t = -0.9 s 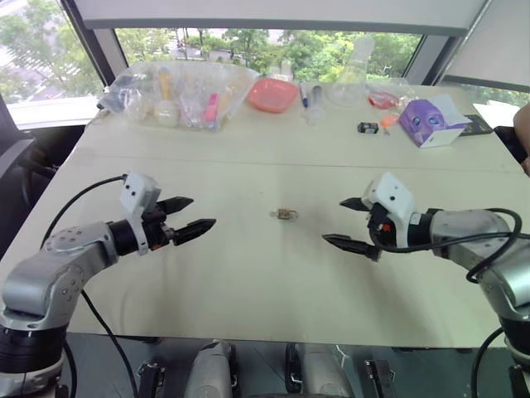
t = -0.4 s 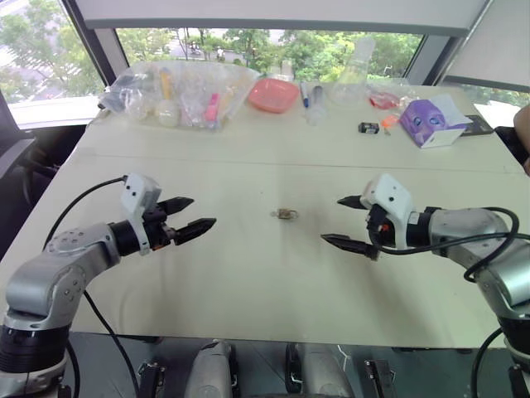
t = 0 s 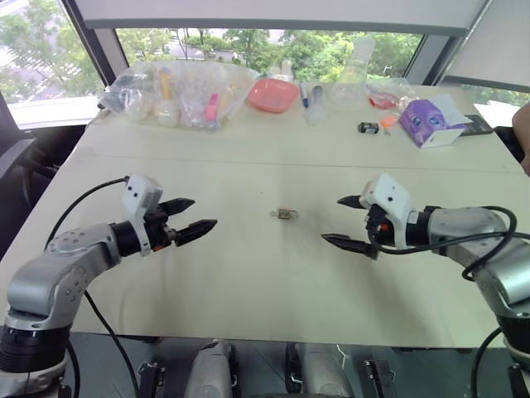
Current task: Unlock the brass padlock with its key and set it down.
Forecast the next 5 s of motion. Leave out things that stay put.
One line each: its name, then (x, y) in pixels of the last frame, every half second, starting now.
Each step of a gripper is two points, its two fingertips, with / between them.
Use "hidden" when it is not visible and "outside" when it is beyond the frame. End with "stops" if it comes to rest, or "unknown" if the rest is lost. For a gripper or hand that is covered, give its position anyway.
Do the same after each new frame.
brass padlock: (287, 214) (287, 214) (287, 214) (272, 191) (259, 174) (261, 174) (262, 177) (259, 174) (258, 170) (257, 166) (255, 161)
small silver key: (274, 214) (274, 214) (274, 214) (258, 190) (245, 172) (246, 171) (248, 175) (244, 172) hidden hidden hidden
left gripper: (195, 201)/(218, 221) (199, 206)/(214, 235) (202, 206)/(218, 235) (213, 181)/(228, 199) (237, 161)/(248, 172) (244, 166)/(248, 170) (249, 173)/(250, 174) (237, 170)/(242, 179) (242, 166)/(248, 175) (254, 163)/(257, 168) (253, 157)/(256, 161)
right gripper: (337, 201)/(320, 235) (288, 197)/(277, 229) (283, 206)/(277, 222) (266, 184)/(263, 197) (252, 163)/(249, 179) (254, 163)/(251, 180) (256, 167)/(253, 183) (253, 164)/(250, 180) (251, 160)/(248, 178) (250, 155)/(246, 178) (264, 139)/(249, 174)

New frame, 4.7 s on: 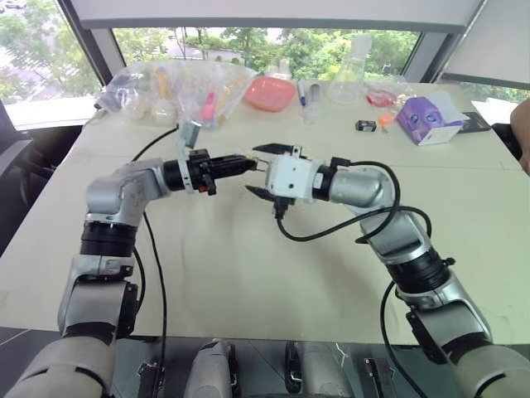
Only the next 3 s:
brass padlock: (255, 164) (255, 158) (254, 153) (258, 163) (270, 182) (290, 206) (296, 216)
left gripper: (253, 161)/(257, 165) (252, 154)/(256, 158) (251, 147)/(256, 152) (256, 156)/(260, 161) (270, 173)/(273, 179) (292, 196)/(295, 199) (301, 205)/(306, 207)
right gripper: (252, 148)/(244, 186) (272, 132)/(252, 166) (292, 116)/(259, 147) (297, 140)/(268, 162) (311, 170)/(287, 193) (326, 195)/(305, 226) (328, 201)/(306, 231)

